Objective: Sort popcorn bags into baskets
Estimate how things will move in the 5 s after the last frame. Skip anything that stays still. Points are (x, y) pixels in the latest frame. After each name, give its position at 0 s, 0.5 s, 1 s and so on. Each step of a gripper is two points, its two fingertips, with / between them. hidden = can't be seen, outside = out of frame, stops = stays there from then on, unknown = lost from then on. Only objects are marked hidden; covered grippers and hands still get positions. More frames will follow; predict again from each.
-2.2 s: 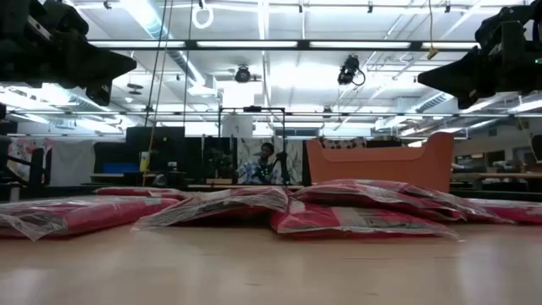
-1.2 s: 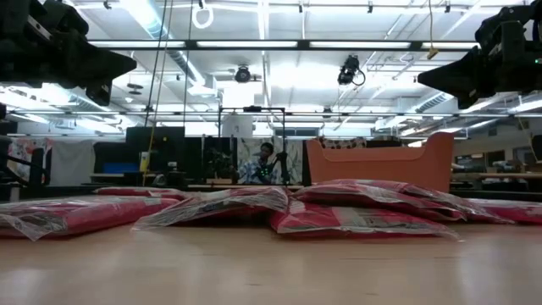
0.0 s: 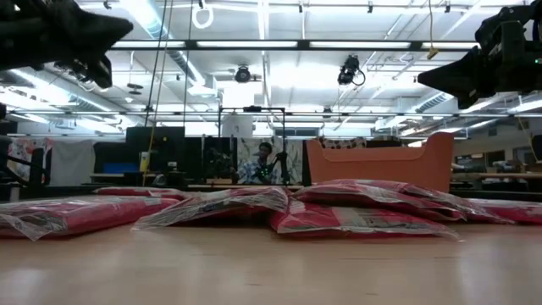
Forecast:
red popcorn bag: hidden hidden hidden hidden hidden hidden hidden (256, 177) (304, 130) (339, 97) (357, 105)
robot's left gripper: (133, 26)/(132, 25) (136, 34)/(133, 31) (124, 86)/(102, 70) (160, 132)/(150, 128) (200, 162)/(184, 174) (204, 185)/(187, 204) (207, 199)/(200, 206) (233, 166)/(233, 167) (285, 93)/(285, 93) (325, 48)/(325, 48) (351, 70)/(351, 70)
robot's right gripper: (418, 78)/(417, 79) (418, 78)/(417, 79) (418, 77)/(417, 78) (430, 23)/(430, 25) (417, 33)/(417, 35) (404, 44)/(404, 45) (404, 44)/(404, 46) (398, 60)/(398, 61) (393, 72)/(393, 73) (404, 50)/(405, 50) (413, 37)/(413, 38)

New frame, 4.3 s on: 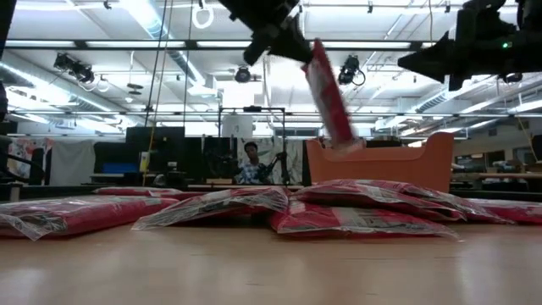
red popcorn bag: (330, 97) (351, 99) (360, 121) (365, 149) hidden hidden hidden hidden hidden hidden hidden
red popcorn bag: (199, 197) (199, 197) (199, 197) (199, 197) (199, 197) (199, 197) (199, 197) (199, 197) (201, 196) (211, 184) (261, 151)
robot's left gripper: (315, 61)/(315, 61) (340, 58)/(340, 58) (373, 87)/(373, 87) (359, 132)/(359, 133) (327, 127)/(327, 133) (277, 144)/(274, 146) (226, 177)/(227, 181) (210, 190)/(210, 200) (194, 197)/(193, 205) (201, 190)/(201, 191) (251, 148)/(251, 149)
robot's right gripper: (398, 61)/(398, 62) (412, 38)/(412, 39) (413, 38)/(413, 39) (415, 34)/(415, 35) (415, 36)/(415, 37) (414, 39)/(414, 40) (414, 38)/(414, 38) stops

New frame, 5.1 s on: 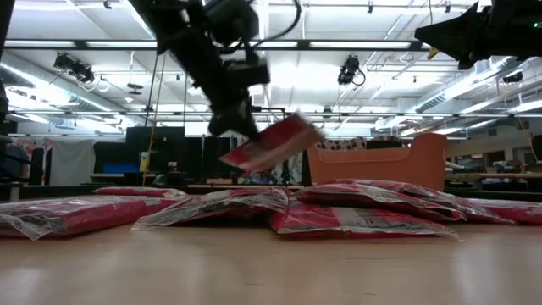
red popcorn bag: (273, 144) (324, 87) (346, 105) hidden hidden hidden hidden hidden hidden hidden hidden
robot's left gripper: (261, 138)/(261, 139) (310, 91)/(310, 91) (334, 107)/(334, 108) (353, 121)/(353, 121) (346, 153)/(353, 159) (327, 110)/(332, 116) (253, 122)/(256, 129) (182, 146)/(183, 151) (159, 150)/(159, 156) (153, 172)/(147, 183) (144, 180)/(137, 193)

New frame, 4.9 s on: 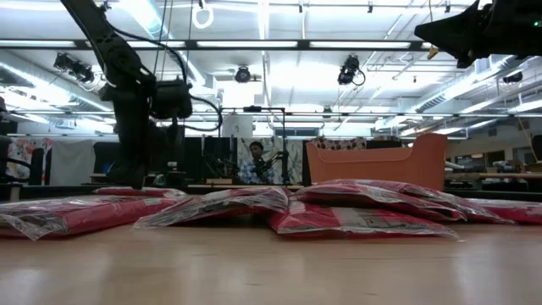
red popcorn bag: (141, 193) (141, 193) (158, 181) (176, 168) (194, 156) (284, 122) (337, 133) hidden hidden hidden hidden
robot's left gripper: (146, 177)/(139, 191) (138, 187)/(131, 199) (142, 192)/(140, 198) (149, 179)/(149, 179) (197, 145)/(197, 145) (278, 115)/(278, 116) (334, 122)/(334, 122) (349, 138)/(349, 144) (354, 127)/(354, 134) (337, 164)/(328, 171) (336, 177)/(319, 193)

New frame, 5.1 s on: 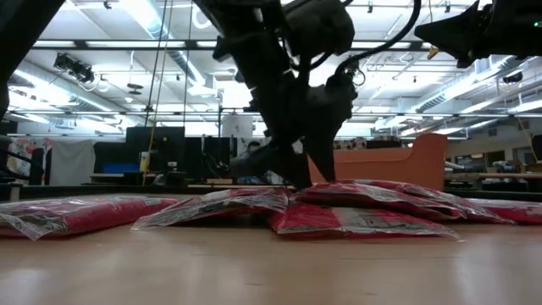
red popcorn bag: (408, 198) (414, 192) (387, 153) (351, 105) (355, 121) (365, 144) hidden hidden hidden hidden hidden
robot's left gripper: (332, 183)/(315, 199) (335, 190)/(333, 193) (330, 96)/(330, 96) (333, 71)/(333, 71) (337, 80)/(337, 80) (350, 105)/(350, 105) (338, 136)/(341, 140) (326, 158)/(324, 164) (243, 163)/(234, 161) (201, 146)/(190, 147) (245, 134)/(240, 139)
robot's right gripper: (414, 31)/(414, 32) (414, 31)/(414, 32) (414, 32)/(414, 33) (414, 32)/(414, 33) (414, 31)/(414, 32) (414, 32)/(414, 33) (414, 32)/(414, 33) (414, 34)/(413, 35) (411, 40)/(412, 40) (412, 31)/(411, 32) (400, 70)/(394, 74)

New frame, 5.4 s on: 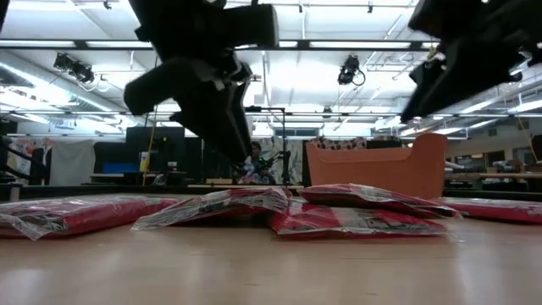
red popcorn bag: (495, 210) (495, 210) (482, 208) (421, 197) (413, 195) (454, 208) (458, 209) (459, 203) (425, 155) (376, 102) (362, 86)
robot's left gripper: (248, 154)/(243, 162) (268, 149)/(264, 158) (277, 150)/(274, 158) (235, 137)/(227, 144) (254, 146)/(248, 152) (268, 134)/(264, 138) (266, 135)/(262, 139) (266, 135)/(262, 139) (265, 137)/(261, 140) (264, 137)/(261, 139) (288, 113)/(287, 115)
robot's right gripper: (418, 117)/(403, 121) (504, 170)/(477, 166) (531, 197)/(504, 186) (385, 174)/(372, 170) (407, 172)/(390, 165) (445, 169)/(417, 160) (459, 219)/(431, 194) (447, 218)/(441, 213) (414, 117)/(414, 117) (367, 33)/(367, 33) (355, 60)/(355, 60)

